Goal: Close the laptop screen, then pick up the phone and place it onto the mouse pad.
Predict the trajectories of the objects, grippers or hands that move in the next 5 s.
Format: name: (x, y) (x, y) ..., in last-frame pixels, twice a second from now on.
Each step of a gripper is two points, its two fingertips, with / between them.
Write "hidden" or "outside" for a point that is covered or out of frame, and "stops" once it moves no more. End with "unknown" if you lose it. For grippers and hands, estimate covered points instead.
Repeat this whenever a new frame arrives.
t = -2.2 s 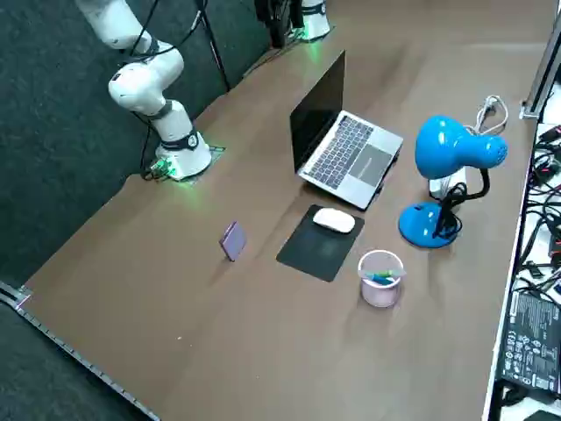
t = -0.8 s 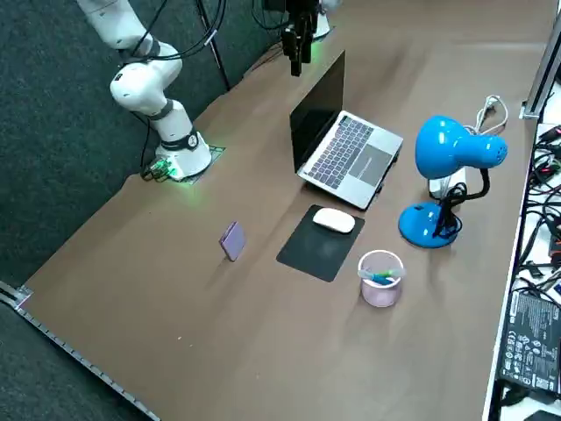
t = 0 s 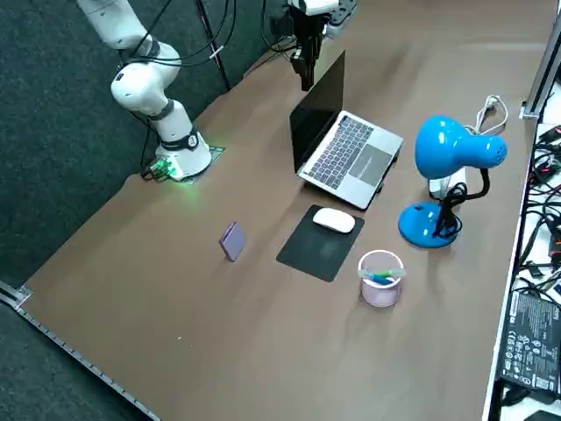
silver laptop: (341, 143) (344, 148) (348, 153) (350, 156) stops
black robot gripper: (306, 89)/(309, 85) (316, 98)/(320, 94) (327, 107)/(330, 102) (336, 119)/(339, 114) (342, 138)/(345, 133) (338, 148)/(342, 143) (325, 148)/(330, 142) (304, 158)/(313, 150) (266, 189)/(285, 178) (236, 213)/(264, 201) (224, 223)/(254, 214)

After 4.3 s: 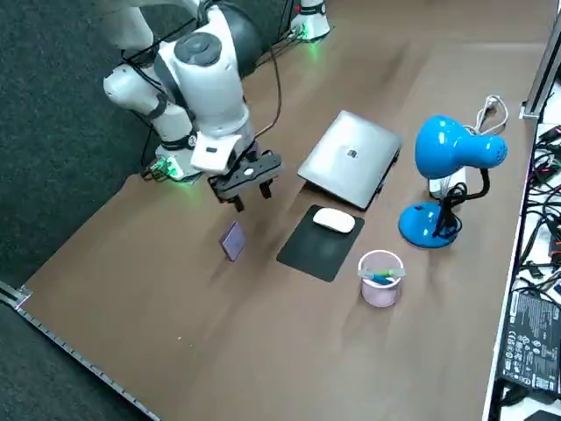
purple folding phone: (232, 241) (232, 241) (232, 241) (232, 241) (232, 241) (236, 240) (243, 239) (250, 237) (267, 236) (295, 237) (317, 238)
black robot gripper: (240, 210)/(267, 196) (228, 220)/(257, 210) (216, 230)/(247, 223) (220, 233)/(244, 229) (227, 234)/(241, 234) (234, 234)/(243, 235) (240, 232)/(248, 234) (246, 231)/(254, 232) (263, 230)/(271, 231) (291, 229)/(299, 231) (312, 231)/(321, 232)

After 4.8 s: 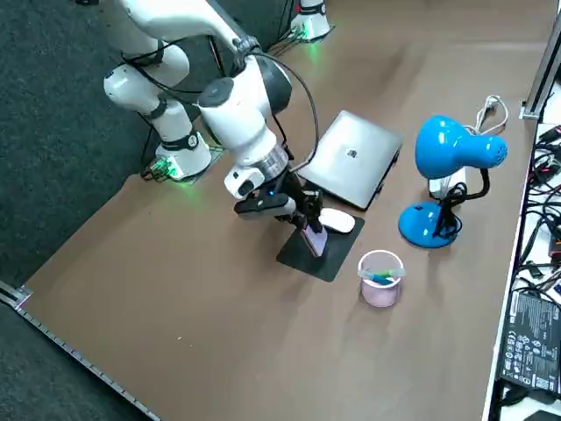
purple folding phone: (314, 237) (323, 241) (331, 246) (340, 250) (340, 250) (340, 251) (339, 251) (337, 250) (333, 250) (327, 250) (323, 250)
black robot gripper: (309, 229)/(318, 231) (318, 234)/(326, 236) (326, 239)/(335, 241) (335, 244)/(343, 246) (333, 245)/(342, 246) (332, 245)/(342, 247) (330, 245)/(341, 247) (328, 245)/(339, 247) (318, 241)/(335, 242) (301, 233)/(327, 234) (289, 224)/(323, 222)

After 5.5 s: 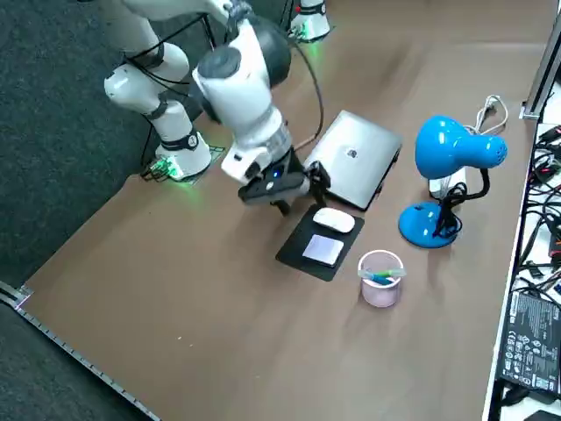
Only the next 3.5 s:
black robot gripper: (286, 213)/(323, 205) (293, 172)/(326, 156) (299, 131)/(330, 107) (307, 96)/(332, 71) (304, 72)/(326, 49) (293, 57)/(313, 36) (282, 47)/(302, 27) (274, 47)/(295, 27)

